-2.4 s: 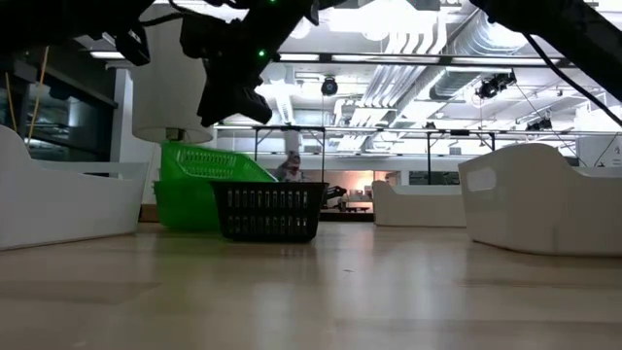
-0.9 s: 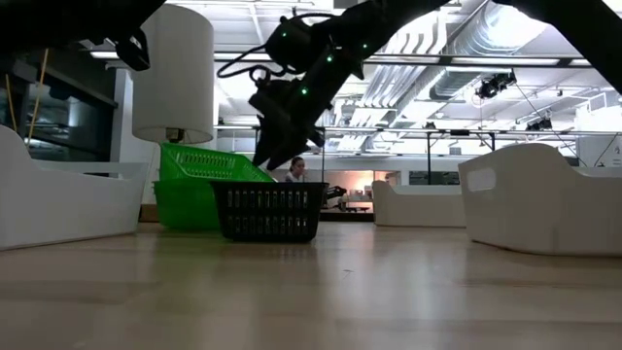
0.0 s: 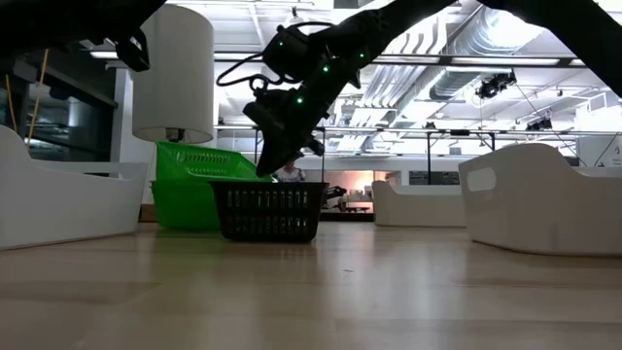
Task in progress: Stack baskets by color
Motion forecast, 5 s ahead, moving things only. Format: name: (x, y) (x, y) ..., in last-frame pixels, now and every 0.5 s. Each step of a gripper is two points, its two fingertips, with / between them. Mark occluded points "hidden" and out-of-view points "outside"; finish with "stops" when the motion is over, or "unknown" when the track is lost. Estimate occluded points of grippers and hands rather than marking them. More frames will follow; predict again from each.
green plastic basket: (212, 173) (217, 161) (236, 144) (234, 155) (232, 166) (230, 174) (228, 180) (226, 183) (225, 185) (218, 195) (217, 197)
robot's left gripper: outside outside outside outside outside outside outside (171, 4)/(171, 4) (174, 9)/(174, 9) stops
robot's right gripper: (257, 175)/(258, 175) (259, 153)/(260, 153) (274, 124)/(274, 124) (272, 132)/(272, 132) (271, 145)/(271, 145) (267, 141)/(273, 146) (278, 137)/(283, 141) (274, 96)/(274, 96) (253, 127)/(253, 127) (255, 149)/(255, 149) (273, 129)/(273, 129)

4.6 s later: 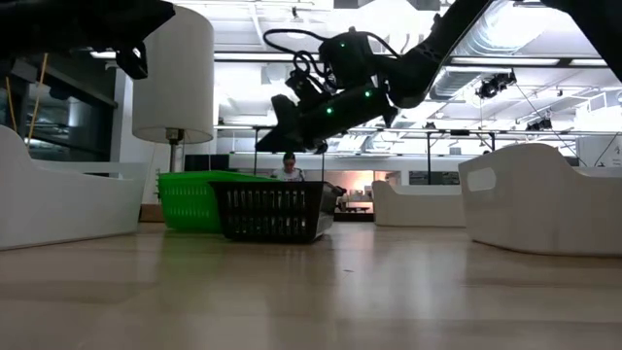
robot's left gripper: (174, 10)/(174, 10) (174, 13)/(174, 13) (177, 18)/(177, 18) (177, 18)/(177, 18) (176, 18)/(176, 18) (180, 26)/(180, 25) (191, 50)/(187, 38) (191, 50)/(185, 35) (187, 50)/(186, 46) (182, 49)/(182, 49) (183, 53)/(183, 53)
robot's right gripper: (254, 148)/(254, 148) (290, 120)/(290, 120) (386, 34)/(386, 34) (390, 35)/(390, 35) (390, 35)/(390, 35) (389, 37)/(389, 37) (389, 37)/(389, 37) (388, 39)/(388, 39) (370, 68)/(373, 71) (410, 148)/(416, 152) (416, 195)/(420, 195)

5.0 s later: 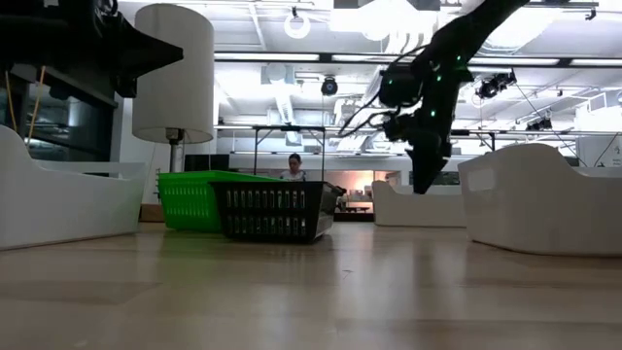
white plastic bin with handles: (425, 205) (425, 205) (428, 203) (437, 100) (446, 48) (466, 60) (502, 84) (538, 107) (553, 118) stops
robot's right gripper: (416, 195)/(420, 195) (418, 214)/(421, 211) (422, 210)/(422, 210) (411, 82)/(411, 82) (426, 21)/(426, 21) (446, 25)/(446, 25) (538, 44)/(538, 44) (593, 76)/(593, 76) (613, 108)/(613, 108) outside outside

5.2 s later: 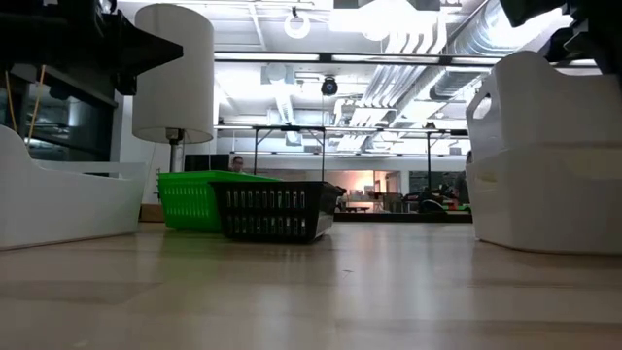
white plastic bin with handles: (556, 122) (552, 130) (549, 137) (547, 118) (549, 127) (548, 138) (547, 170) (547, 183) (546, 188) stops
robot's left gripper: (182, 50)/(182, 50) (182, 50)/(182, 50) (182, 50)/(182, 50) (182, 50)/(182, 50) (182, 50)/(182, 50) (182, 50)/(182, 50) (182, 50)/(182, 50) (182, 49)/(182, 49) (181, 45)/(181, 45) (181, 39)/(181, 39) (180, 35)/(180, 35)
robot's right gripper: outside outside/(620, 115) outside/(602, 143) (601, 127)/(601, 127) outside (620, 157)/(620, 157) outside/(598, 146) (566, 74)/(551, 79) (494, 75)/(490, 83) (408, 39)/(408, 40) (390, 53)/(390, 53)

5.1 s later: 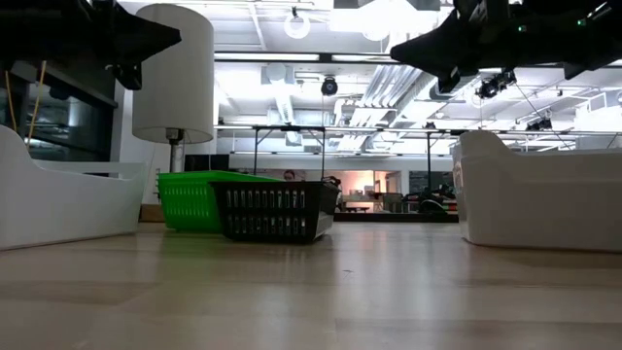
white plastic bin with handles: (546, 190) (546, 190) (546, 190) (546, 190) (546, 190) (546, 190) (546, 190) (546, 190) (546, 190) (546, 190) (521, 190)
white plastic bin with handles: (546, 201) (546, 201) (546, 201) (546, 201) (546, 201) (546, 201) (546, 201) (546, 201) (546, 201) (546, 201) (521, 202)
white plastic bin with handles: (60, 193) (60, 193) (60, 193) (60, 193) (54, 193) (43, 178) (67, 126) (111, 42) (161, 0) (179, 0) (180, 0)
robot's left gripper: (180, 35)/(180, 35) (185, 48)/(181, 37) (160, 66)/(139, 42) (141, 139)/(99, 150) (143, 197)/(102, 209) (126, 212)/(124, 213) (139, 188)/(139, 188) (196, 47)/(196, 47) outside outside outside
robot's right gripper: (390, 53)/(390, 54) (390, 54)/(390, 54) (391, 56)/(391, 56) (391, 57)/(391, 57) (391, 59)/(391, 60) (391, 60)/(391, 60) (391, 60)/(391, 60) (392, 61)/(392, 61) (403, 90)/(403, 90) (499, 153)/(499, 153) (426, 184)/(426, 184)

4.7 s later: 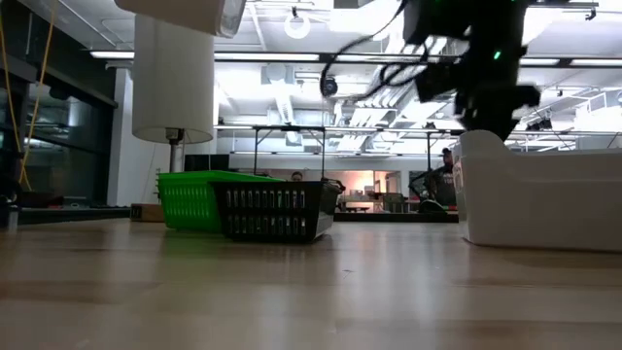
white plastic bin with handles: (546, 190) (508, 189) (488, 189) (488, 189) (487, 189) (486, 189) (484, 189) (466, 189) (449, 189) (431, 189) (431, 189)
white plastic bin with handles: (546, 201) (508, 202) (488, 201) (488, 201) (487, 201) (486, 201) (484, 201) (466, 201) (449, 201) (431, 201) (431, 201)
white plastic bin with handles: (180, 0) (182, 0) (197, 1) (254, 6) (334, 25) (390, 58) (447, 91) (442, 111) (437, 131) (431, 151) (431, 151)
robot's left gripper: outside outside outside (267, 11)/(267, 11) (357, 10)/(357, 10) (405, 76)/(405, 76) (396, 104)/(396, 104) (375, 121)/(375, 121) (377, 119)/(378, 119) (376, 58)/(381, 54) (330, 21)/(333, 11)
robot's right gripper: (477, 175)/(477, 175) (393, 173)/(393, 173) (442, 112)/(442, 112) (478, 112)/(478, 112) (467, 59)/(467, 59) (473, 49)/(473, 49) (481, 58)/(481, 58) (483, 61)/(483, 61) (483, 61)/(483, 61) (481, 66)/(481, 66) (482, 71)/(482, 71)

